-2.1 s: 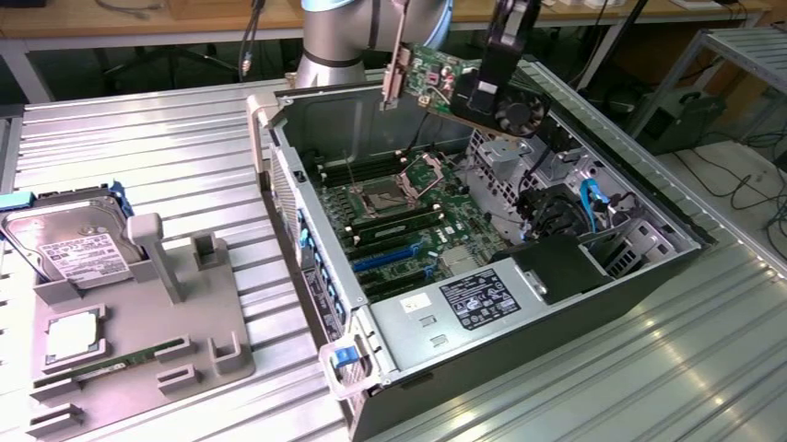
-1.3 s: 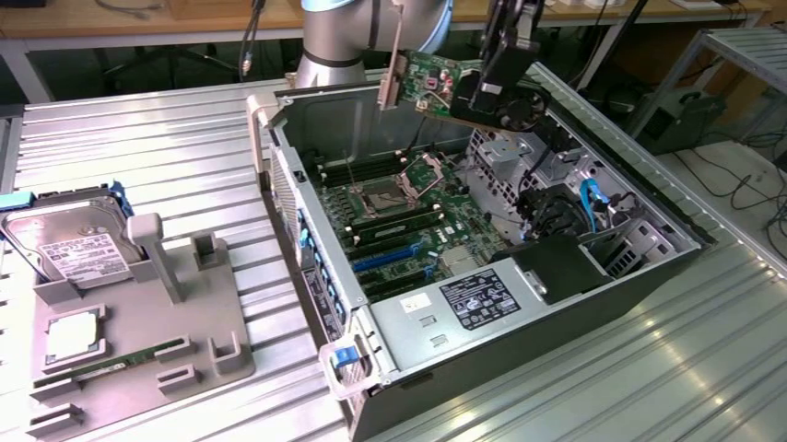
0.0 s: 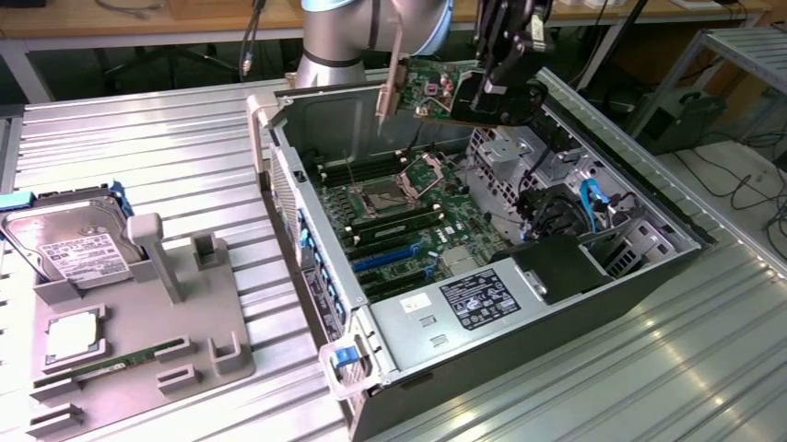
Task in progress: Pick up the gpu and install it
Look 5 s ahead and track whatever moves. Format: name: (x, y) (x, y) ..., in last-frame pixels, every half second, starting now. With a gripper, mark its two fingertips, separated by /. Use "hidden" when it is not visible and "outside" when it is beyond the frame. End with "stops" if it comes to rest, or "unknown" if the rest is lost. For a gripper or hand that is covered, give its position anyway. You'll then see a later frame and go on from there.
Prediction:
graphics card with black fan: (462, 93) (462, 94) (462, 95) (462, 96) (462, 97) (462, 100) (462, 103) (462, 106) (459, 113) (456, 120) (453, 128)
gripper: (478, 97)/(482, 108) (477, 97)/(482, 108) (476, 97)/(483, 108) (476, 97)/(483, 108) (475, 97)/(483, 108) (473, 99)/(483, 109) (473, 101)/(483, 111) (471, 104)/(481, 114) (470, 108)/(480, 119) (468, 114)/(478, 124) (465, 123)/(474, 133)

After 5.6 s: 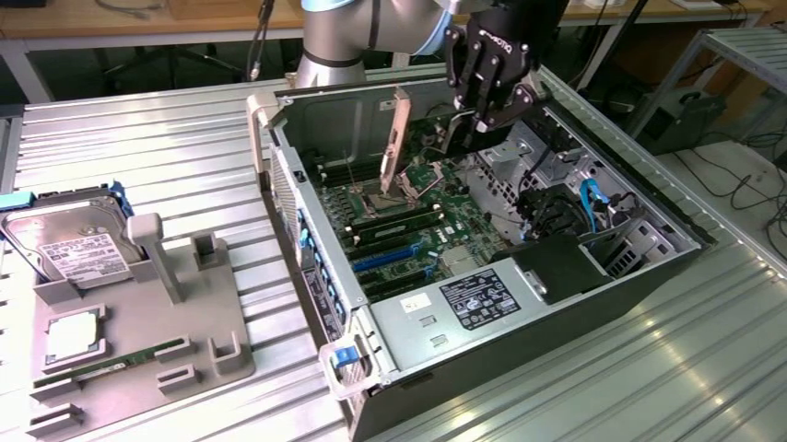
graphics card with black fan: (449, 136) (446, 141) (444, 146) (441, 151) (436, 157) (432, 163) (429, 167) (425, 170) (422, 174) (418, 178) (413, 183)
gripper: (461, 133)/(471, 143) (459, 140)/(468, 150) (458, 145)/(466, 155) (457, 149)/(465, 159) (453, 155)/(461, 165) (445, 161)/(453, 171) (441, 164)/(448, 175) (439, 169)/(446, 179) (436, 172)/(443, 182) (429, 178)/(436, 188) (425, 182)/(431, 192)

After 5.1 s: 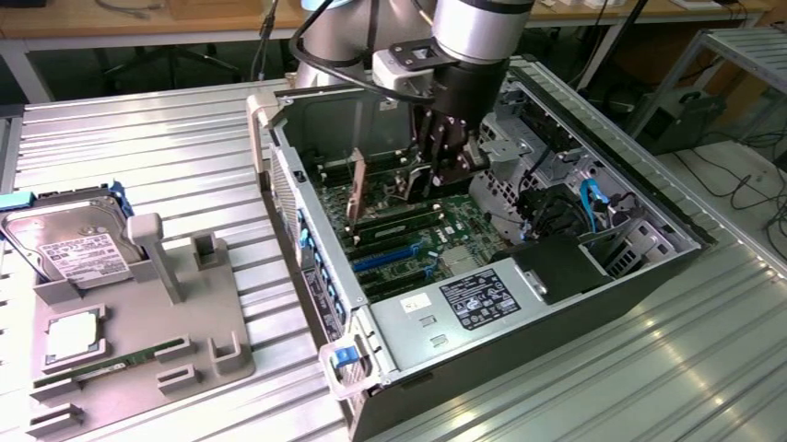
graphics card with black fan: (412, 184) (409, 188) (407, 192) (405, 195) (403, 200) (402, 205) (401, 210) (398, 215) (396, 220) (394, 225) (392, 230)
gripper: (424, 183)/(431, 193) (421, 186)/(428, 196) (418, 190)/(424, 200) (417, 193)/(423, 203) (414, 196)/(421, 206) (415, 203)/(422, 213) (414, 207)/(420, 217) (410, 212)/(416, 223) (408, 218)/(414, 228) (406, 223)/(412, 233) (404, 228)/(410, 238)

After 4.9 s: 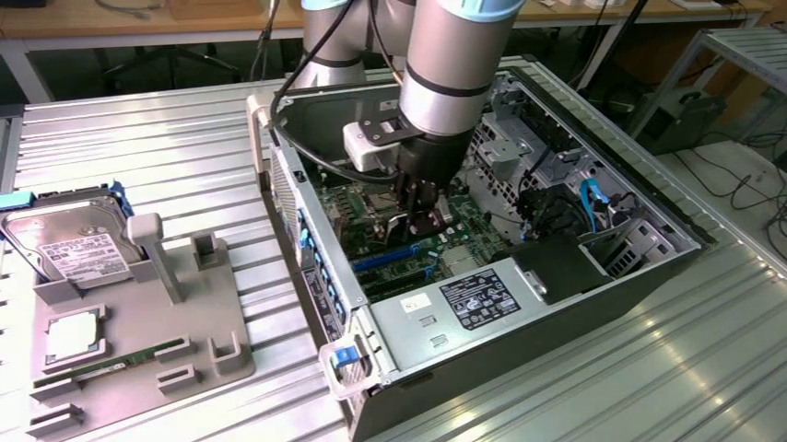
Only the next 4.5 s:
graphics card with black fan: (392, 230) (391, 234) (390, 236) (390, 237) (389, 239) (389, 240) (388, 242) stops
gripper: (404, 227)/(410, 237) (402, 230)/(408, 240) (399, 233)/(405, 243) (400, 234)/(406, 244) (401, 234)/(406, 244) (401, 235)/(406, 246) (398, 237)/(404, 247) stops

